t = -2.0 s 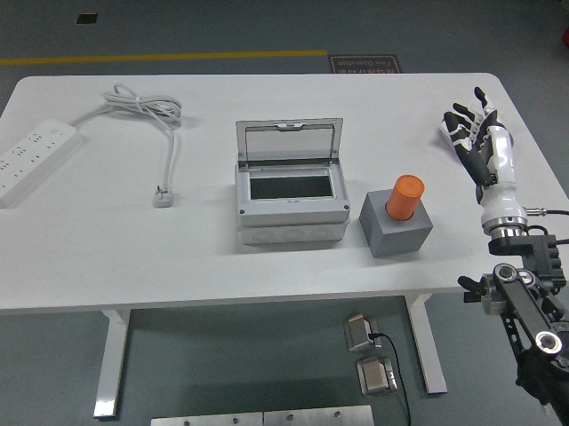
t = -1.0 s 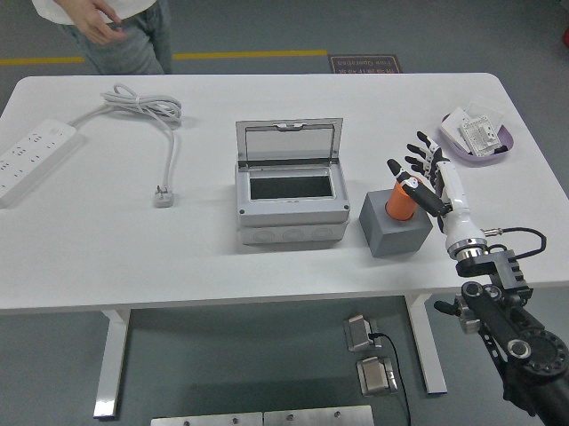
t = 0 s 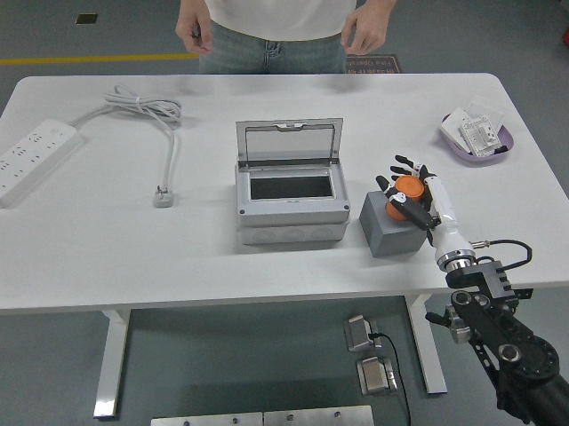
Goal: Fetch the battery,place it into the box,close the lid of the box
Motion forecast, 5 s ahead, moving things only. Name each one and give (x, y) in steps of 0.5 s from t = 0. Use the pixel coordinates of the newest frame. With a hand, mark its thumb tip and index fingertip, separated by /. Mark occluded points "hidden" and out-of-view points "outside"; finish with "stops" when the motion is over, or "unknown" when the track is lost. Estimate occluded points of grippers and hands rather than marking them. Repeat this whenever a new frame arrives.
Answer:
orange cylindrical battery: (405, 198) (405, 199) (408, 200) (406, 199) (408, 196) (400, 171) (335, 162) (304, 156) (287, 157) (291, 163) (294, 169)
black and white robot hand: (379, 178)/(397, 158) (380, 181)/(398, 159) (389, 187)/(394, 167) (390, 188)/(390, 171) (392, 184)/(390, 169) (379, 161)/(375, 145) (309, 160)/(301, 149) (282, 165)/(273, 151) (264, 167)/(254, 154) (267, 173)/(258, 159) (267, 175)/(261, 160)
human hand on the left: (208, 48)/(204, 52) (258, 86)/(258, 105) (273, 125)/(274, 143) (275, 133)/(273, 153) (271, 131)/(272, 154) stops
human hand on the right: (343, 44)/(348, 51) (303, 92)/(309, 112) (294, 119)/(303, 147) (296, 121)/(301, 153) stops

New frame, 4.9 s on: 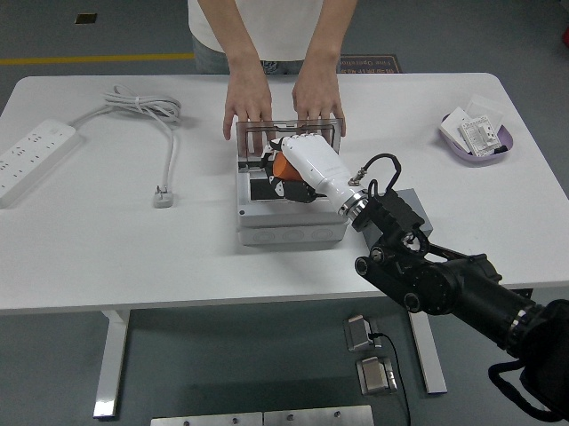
orange cylindrical battery: (294, 168) (292, 173) (293, 185) (289, 191) (287, 189) (284, 191) hidden hidden hidden hidden hidden
transparent box lid: (289, 143) (289, 143) (289, 143) (289, 143) (289, 143) (289, 143) (289, 143) (290, 152) (290, 154) (290, 158) (290, 166)
black and white robot hand: (269, 175)/(262, 163) (260, 174)/(256, 149) (250, 177)/(254, 133) (244, 163)/(255, 108) (250, 135)/(264, 84) (258, 128)/(273, 84) (260, 122)/(276, 83) (281, 121)/(300, 91) (278, 142)/(294, 116) (277, 172)/(291, 144) (281, 179)/(295, 152)
human hand on the right: (294, 118)/(301, 154) (294, 118)/(301, 154) (294, 118)/(301, 154) (310, 120)/(318, 151) (357, 137)/(367, 151) (281, 176)/(286, 195) (338, 124)/(342, 144) (293, 124)/(301, 153) (292, 121)/(300, 150) (291, 120)/(298, 143) (289, 122)/(299, 148)

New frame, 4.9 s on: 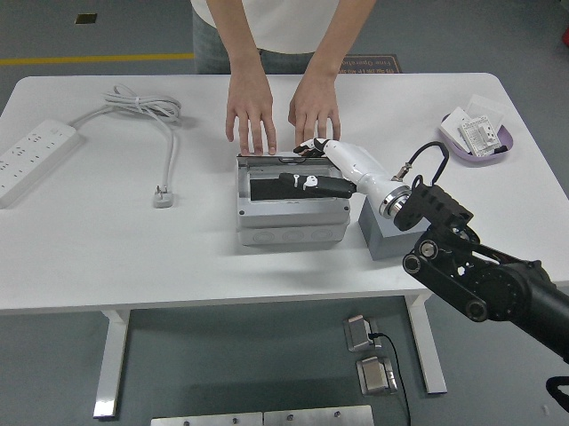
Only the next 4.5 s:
transparent box lid: (290, 162) (292, 184) stops
black and white robot hand: (281, 178)/(295, 150) (281, 186)/(294, 162) (293, 177)/(308, 153) (339, 157)/(355, 136) (466, 96)/(494, 76) (535, 69)/(545, 40) (549, 73)/(511, 43) (567, 91)/(507, 46) (567, 75)/(504, 43) (567, 109)/(534, 33)
human hand on the left: (270, 127)/(273, 153) (246, 110)/(257, 131) outside outside outside outside outside outside outside outside
human hand on the right: (291, 122)/(299, 146) (282, 119)/(299, 153) (263, 127)/(295, 139) outside outside outside outside outside outside outside

